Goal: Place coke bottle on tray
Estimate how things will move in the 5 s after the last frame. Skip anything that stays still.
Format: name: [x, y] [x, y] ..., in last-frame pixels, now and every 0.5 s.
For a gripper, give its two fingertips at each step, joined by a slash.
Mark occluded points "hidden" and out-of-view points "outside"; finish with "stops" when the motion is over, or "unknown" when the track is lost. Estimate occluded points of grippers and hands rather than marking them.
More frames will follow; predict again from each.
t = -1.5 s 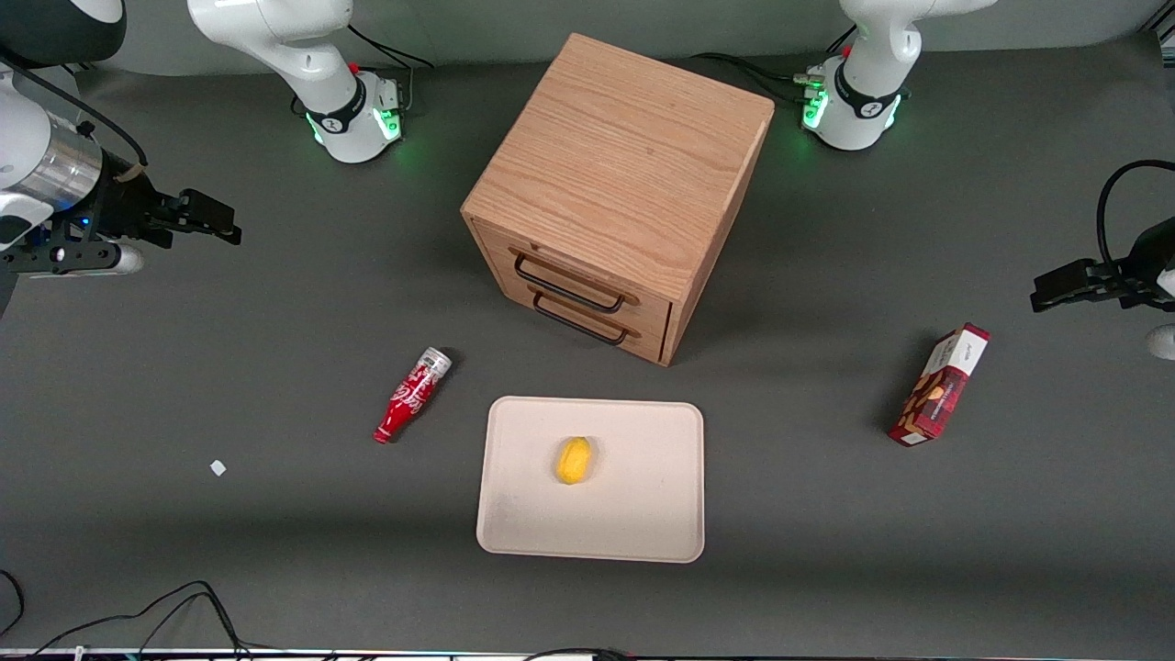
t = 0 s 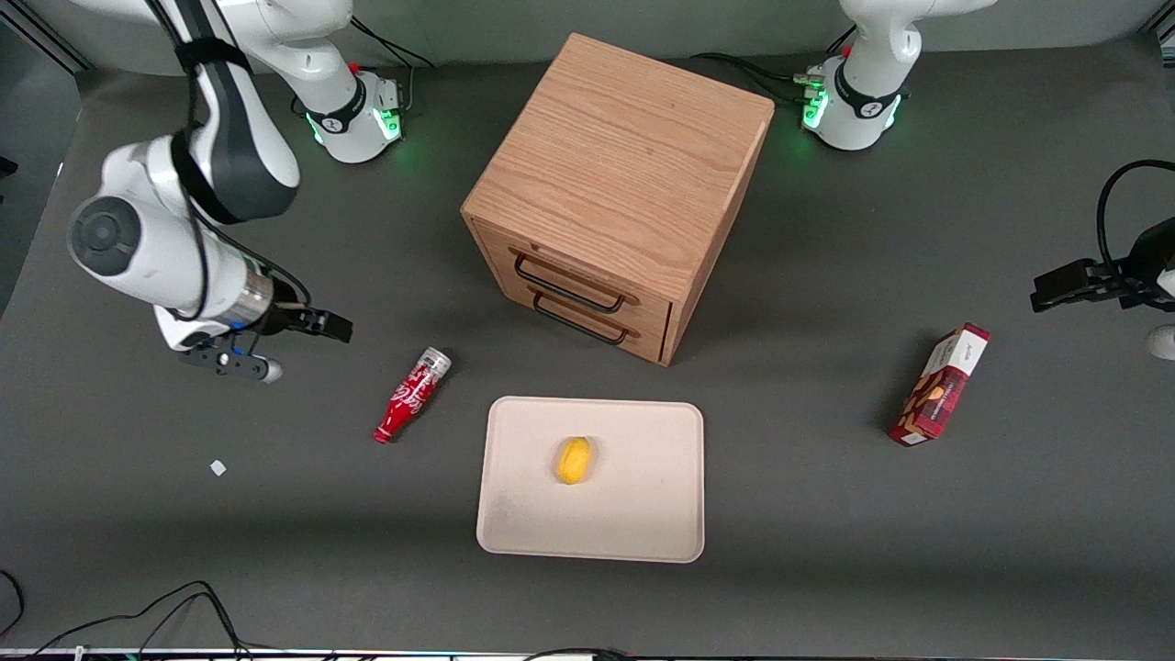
red coke bottle: [413, 393] [413, 393] [413, 393] [413, 393] [413, 393] [413, 395] [401, 389] [378, 379] [374, 377] [370, 374] [419, 399]
gripper: [295, 325]/[346, 336] [360, 356]/[400, 379] [388, 368]/[425, 393] [399, 375]/[434, 400] [400, 379]/[435, 404] [408, 387]/[428, 401] [404, 388]/[425, 402] [356, 350]/[381, 366] [287, 308]/[318, 322] [276, 315]/[310, 329] [416, 392]/[449, 400]

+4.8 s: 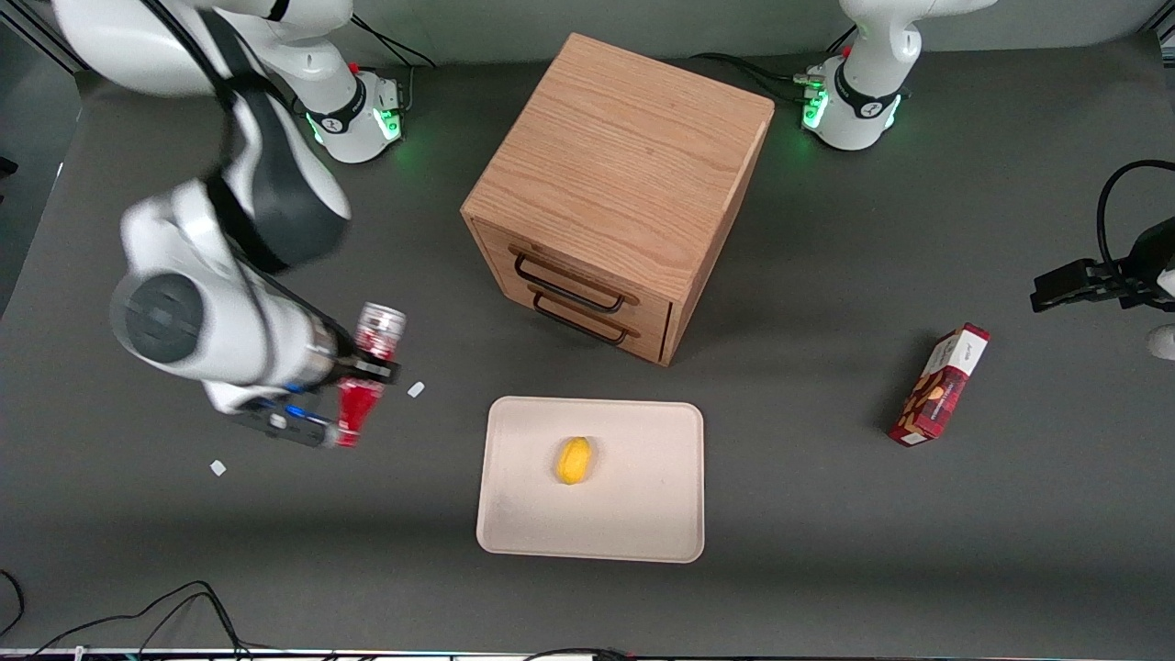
red coke bottle: [367, 373] [462, 426] [484, 450] [505, 474] stops
gripper: [358, 362]/[391, 372] [460, 436]/[491, 443] [487, 467]/[516, 471] [493, 468]/[521, 470] [488, 470]/[524, 472] [480, 471]/[530, 473] [480, 471]/[530, 473] [458, 454]/[511, 458] [369, 396]/[425, 403] [277, 327]/[337, 330] [220, 262]/[282, 258]

